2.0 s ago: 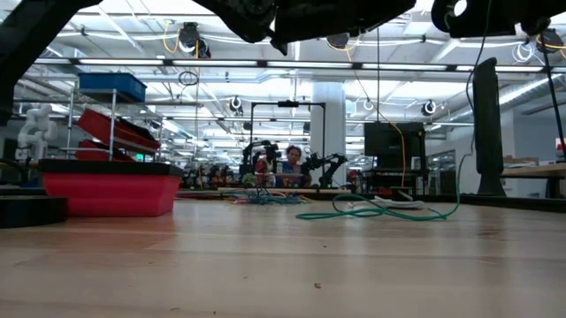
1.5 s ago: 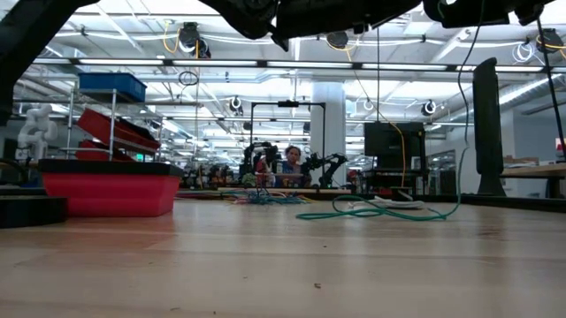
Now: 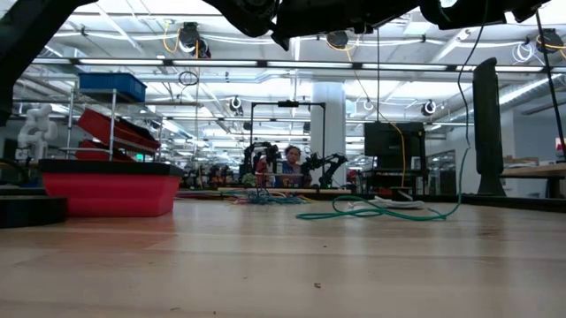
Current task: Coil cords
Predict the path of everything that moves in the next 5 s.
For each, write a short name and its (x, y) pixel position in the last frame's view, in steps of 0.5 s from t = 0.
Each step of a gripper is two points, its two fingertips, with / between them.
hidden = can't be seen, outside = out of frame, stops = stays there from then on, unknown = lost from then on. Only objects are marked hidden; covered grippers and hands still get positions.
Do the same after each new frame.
green cord: (440, 181) (438, 181) (433, 181) (431, 181) (430, 181) (429, 181) (428, 181) (414, 177) (396, 172) stops
black ring-shaped spool: (447, 4) (439, 4) (428, 3) (427, 0) (425, 0) (423, 1) (421, 2) (418, 1) (416, 0) (410, 0) (403, 0)
robot's left gripper: outside (416, 14)/(416, 14) (409, 32)/(409, 32) (388, 47)/(388, 46) (401, 7)/(401, 7) (406, 4)/(407, 4) (401, 15)/(401, 15) (399, 24)/(399, 24) (405, 19)/(405, 19) (406, 11)/(406, 11) (407, 6)/(407, 6)
robot's right gripper: (441, 25)/(441, 25) (442, 23)/(442, 23) (444, 12)/(444, 12) (443, 4)/(443, 4) (439, 13)/(439, 13) (438, 15)/(438, 15) (438, 7)/(438, 7) outside outside outside outside

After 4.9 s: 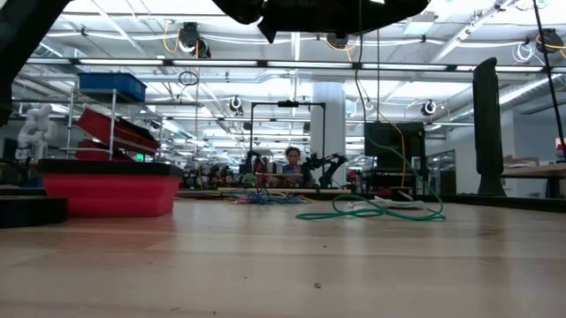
green cord: (394, 172) (394, 172) (382, 174) (380, 175) (380, 175) (383, 175) (386, 175) (390, 175) stops
black ring-shaped spool: (405, 0) (394, 0) (392, 0) (397, 1) (401, 3) (403, 3) stops
robot's left gripper: (407, 8)/(407, 8) (407, 8)/(407, 8) (405, 12)/(405, 12) (398, 27)/(398, 27) (376, 65)/(374, 62) (366, 109)/(362, 105) (391, 111)/(392, 108) (390, 123)/(393, 120) (396, 116)/(400, 114) (400, 114)/(404, 112) (395, 117)/(399, 115)

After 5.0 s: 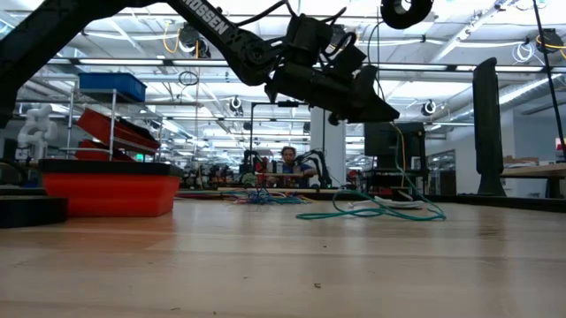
green cord: (392, 175) (392, 176) (394, 175) (387, 178) (386, 178) (388, 178) (389, 178) (389, 178) (388, 180) (385, 182) (384, 184)
black ring-shaped spool: (406, 4) (408, 11) (409, 17) (410, 19) (410, 19) (410, 19) (410, 19) (411, 20) (409, 36) (404, 61) (393, 81)
robot's left gripper: (395, 117)/(399, 115) (397, 116)/(398, 116) (388, 94)/(388, 94) (373, 106)/(373, 106) (375, 118)/(377, 117) (383, 102)/(387, 100) (381, 106)/(385, 104) (386, 103)/(386, 103) (376, 93)/(376, 93) (378, 79)/(378, 79) (386, 70)/(386, 70)
robot's right gripper: outside outside (418, 4)/(418, 4) (419, 5)/(419, 5) (419, 5)/(419, 5) (419, 5)/(419, 5) (419, 5)/(419, 5) (419, 5)/(419, 5) (422, 22)/(422, 22) (412, 48)/(412, 48) (400, 71)/(400, 71)

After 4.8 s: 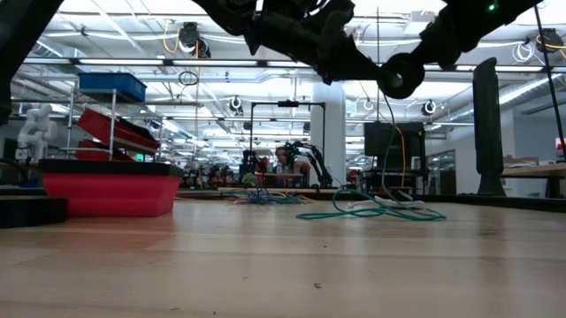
green cord: (384, 183) (384, 185) (384, 184) (389, 182) (397, 179) (406, 176) (405, 173) (402, 173) (400, 174) (398, 175) (392, 178)
black ring-shaped spool: (401, 76) (382, 87) (373, 86) (373, 78) (376, 62) (369, 20) hidden hidden hidden hidden hidden
robot's left gripper: (383, 75)/(383, 75) (386, 70)/(386, 70) (383, 78)/(383, 78) (393, 59)/(394, 58) (404, 51)/(406, 50) (406, 27)/(407, 26) (403, 34)/(404, 33) (398, 24)/(398, 23) (400, 58)/(400, 58) (387, 67)/(387, 67) (375, 91)/(375, 91)
robot's right gripper: (406, 62)/(406, 62) (391, 78)/(391, 78) (379, 74)/(379, 74) (380, 68)/(380, 68) (384, 56)/(384, 56) outside outside outside outside outside outside

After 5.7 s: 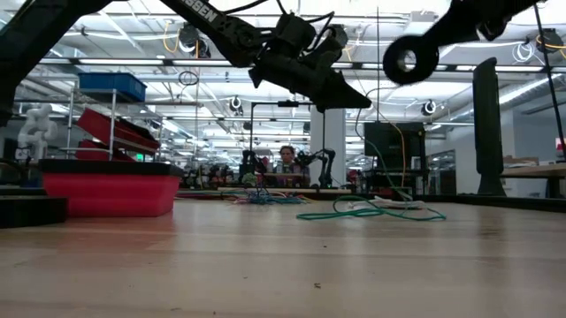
green cord: (382, 183) (381, 185) (381, 187) (384, 188) (388, 186) (390, 184) (384, 180) (408, 169) (449, 168) (457, 167) (457, 166)
black ring-shaped spool: (410, 60) (402, 90) (395, 120) (382, 119) (379, 103) (379, 83) (385, 56) (377, 12) hidden hidden hidden
robot's left gripper: (368, 106)/(368, 106) (367, 109)/(367, 109) (365, 112)/(365, 112) (373, 105)/(373, 105) (378, 90)/(379, 89) (392, 71)/(392, 68) (408, 46)/(409, 42) outside (423, 2)/outside outside outside
robot's right gripper: (416, 45)/(416, 45) (406, 85)/(406, 85) (398, 115)/(398, 115) (387, 106)/(387, 106) (385, 96)/(385, 96) (383, 72)/(383, 72) (393, 50)/(393, 50) (389, 7)/(389, 7) outside outside outside

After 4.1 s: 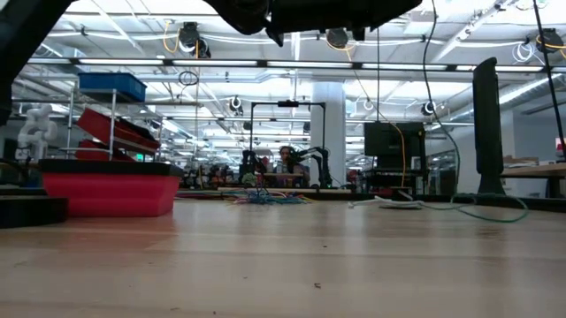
green cord: (458, 168) (457, 167) (456, 166) (447, 166) (430, 164) (415, 165) (403, 168) (396, 173) (389, 177) stops
black ring-shaped spool: hidden hidden hidden hidden hidden hidden hidden (371, 2) (390, 25) (405, 58) (405, 83)
robot's left gripper: outside outside outside outside outside (422, 8)/(420, 5) (394, 49)/(394, 49) (378, 71)/(378, 71) (369, 86)/(369, 86) (366, 90)/(366, 90) (374, 74)/(374, 74)
robot's right gripper: outside outside outside outside outside outside outside outside (397, 15)/(397, 15) (413, 48)/(413, 48) (409, 70)/(409, 70)

